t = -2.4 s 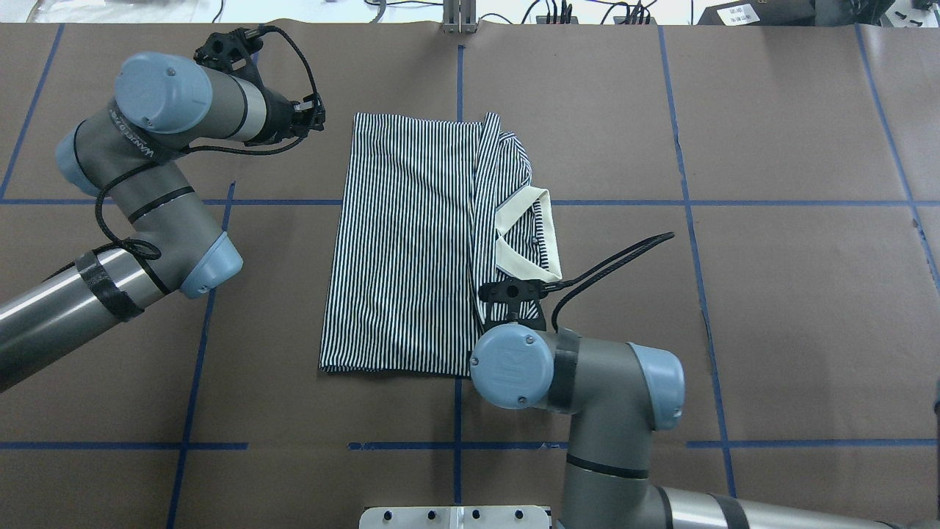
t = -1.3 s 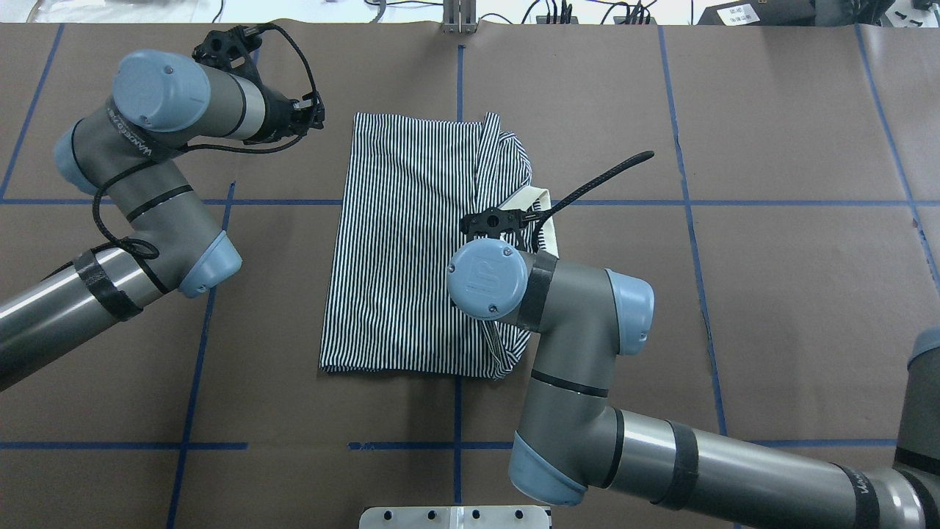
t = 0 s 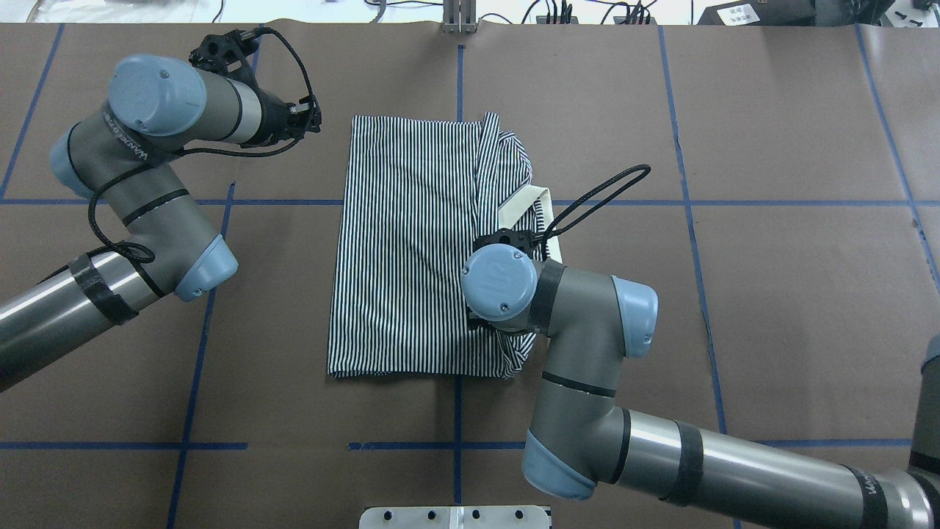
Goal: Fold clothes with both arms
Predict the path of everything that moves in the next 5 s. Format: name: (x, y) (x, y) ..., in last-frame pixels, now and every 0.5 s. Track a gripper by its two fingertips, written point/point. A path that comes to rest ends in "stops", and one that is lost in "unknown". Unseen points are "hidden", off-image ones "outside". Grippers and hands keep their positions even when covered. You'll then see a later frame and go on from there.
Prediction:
striped shirt with white collar: (439, 247) (443, 248) (447, 248) (448, 248) (448, 248) (448, 248) (460, 243) stops
robot's right gripper: (494, 323)/(547, 317) (551, 292)/(604, 283) (577, 256)/(631, 246) (501, 217)/(555, 210) (464, 226)/(515, 219) (484, 239)/(534, 232) (534, 210)/(583, 199) (561, 195)/(611, 184) (530, 222)/(585, 230) (516, 277)/(564, 305) (526, 304)/(564, 330)

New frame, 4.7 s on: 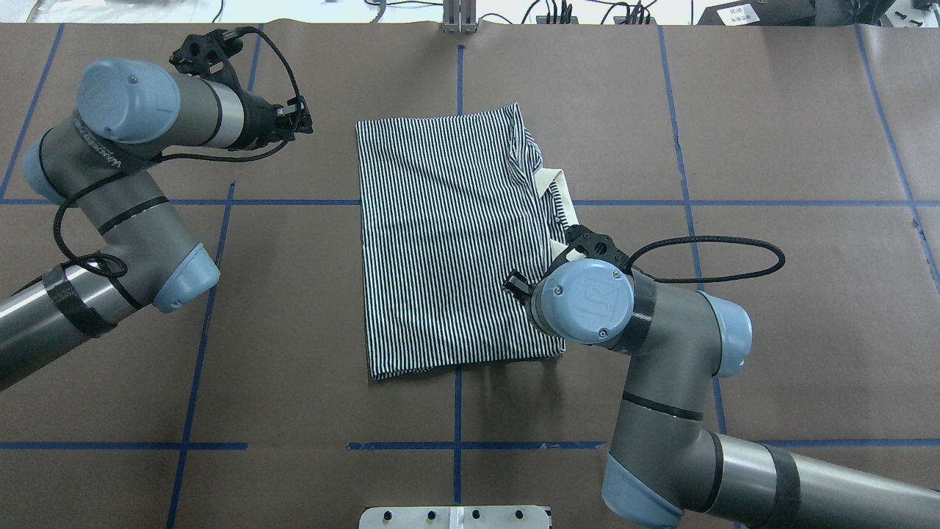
striped shirt with white collar: (463, 242) (463, 242) (463, 242) (461, 242) (456, 255) (457, 266) (457, 266) (457, 266) (457, 266) (457, 268) (460, 291)
robot's left gripper: (294, 134)/(310, 126) (295, 134)/(311, 127) (295, 134)/(311, 127) (296, 137)/(312, 130) (332, 233)/(349, 221) (343, 321)/(366, 307) (343, 370)/(369, 356) (343, 384)/(369, 370) (344, 389)/(368, 377) (359, 390)/(365, 386) (362, 390)/(363, 390)
robot's right gripper: (520, 295)/(561, 323) (532, 307)/(568, 332) (547, 319)/(552, 322) (542, 321)/(544, 323) (528, 349)/(530, 351) (532, 356)/(534, 358) (533, 357)/(535, 358) (534, 357)/(536, 359) (534, 357)/(536, 359) (534, 358)/(536, 359) (539, 365)/(541, 367)

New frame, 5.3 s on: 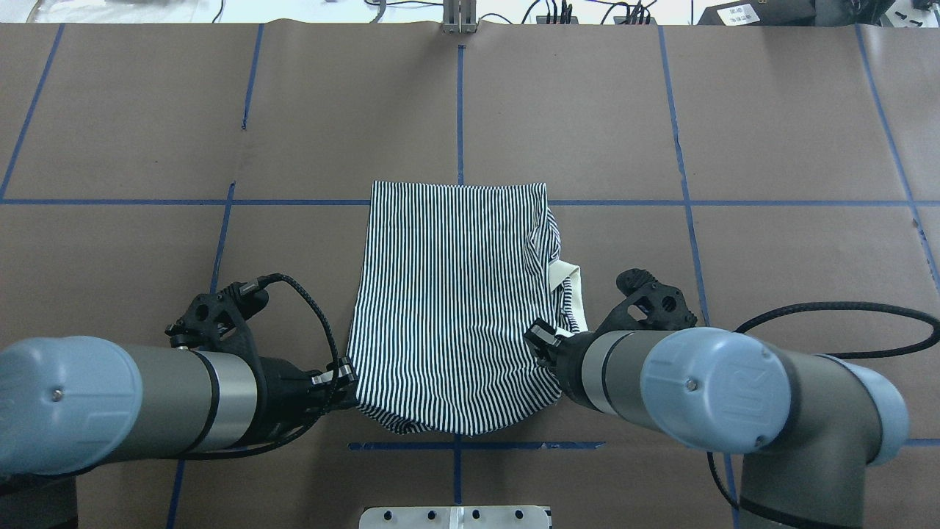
striped shirt with white collar: (461, 306) (465, 262) (471, 249) (467, 240) (462, 231) stops
robot's left gripper: (353, 393)/(354, 393) (360, 283)/(360, 282) (360, 212)/(360, 212) (360, 165)/(365, 163) (353, 133)/(372, 125) (396, 166)/(396, 166) (416, 206)/(416, 206) (404, 152)/(404, 152) (361, 97)/(362, 96) (200, 66)/(200, 66) outside
robot's right gripper: (544, 357)/(547, 359) (553, 261)/(555, 263) (540, 189)/(541, 191) (524, 152)/(527, 155) (531, 125)/(552, 147) (507, 127)/(545, 164) (504, 133)/(543, 171) (507, 138)/(545, 175) (522, 134)/(562, 169) (652, 119)/(700, 140) (809, 138)/(860, 150)

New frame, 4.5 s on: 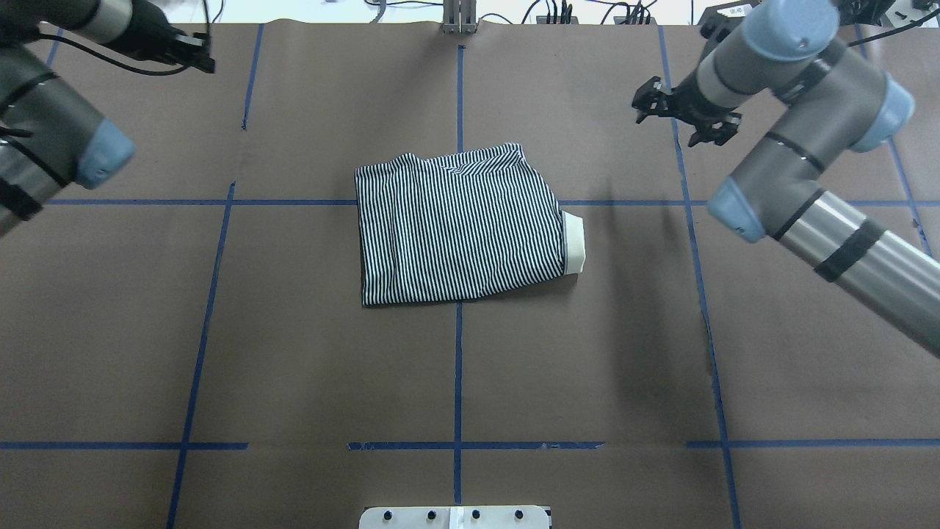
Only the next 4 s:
robot's left gripper: (215, 69)/(215, 69) (7, 49)/(7, 49) outside outside outside outside stops
robot's right gripper: (640, 120)/(688, 142) (800, 134)/(851, 147) (922, 180)/outside outside outside outside outside stops

